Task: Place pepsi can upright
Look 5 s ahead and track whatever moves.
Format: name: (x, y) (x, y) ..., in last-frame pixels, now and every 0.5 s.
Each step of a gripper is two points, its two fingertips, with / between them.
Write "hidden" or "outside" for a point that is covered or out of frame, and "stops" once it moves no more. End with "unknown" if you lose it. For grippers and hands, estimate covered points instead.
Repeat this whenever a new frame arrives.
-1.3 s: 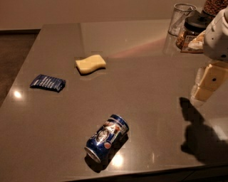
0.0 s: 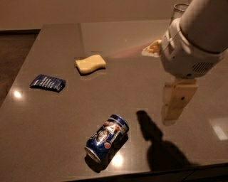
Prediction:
blue pepsi can: (107, 138) (107, 138) (107, 138) (107, 138) (107, 138) (105, 135) (107, 128) (107, 112) (106, 102) (106, 102) (104, 103)
robot gripper: (167, 123)/(142, 53) (146, 144)/(110, 79) (125, 166)/(77, 105) (122, 169)/(73, 113) (121, 169)/(74, 119) (108, 158)/(85, 127) (105, 146)/(91, 121) (103, 128)/(90, 105) (100, 114)/(90, 91) (98, 112)/(91, 88) (97, 112)/(92, 88)

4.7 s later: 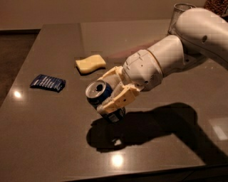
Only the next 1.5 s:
blue pepsi can: (105, 102) (104, 104) (102, 106) (100, 106)
robot gripper: (98, 111)/(92, 87) (96, 112)/(92, 88) (94, 114)/(92, 90) (91, 113)/(92, 90)

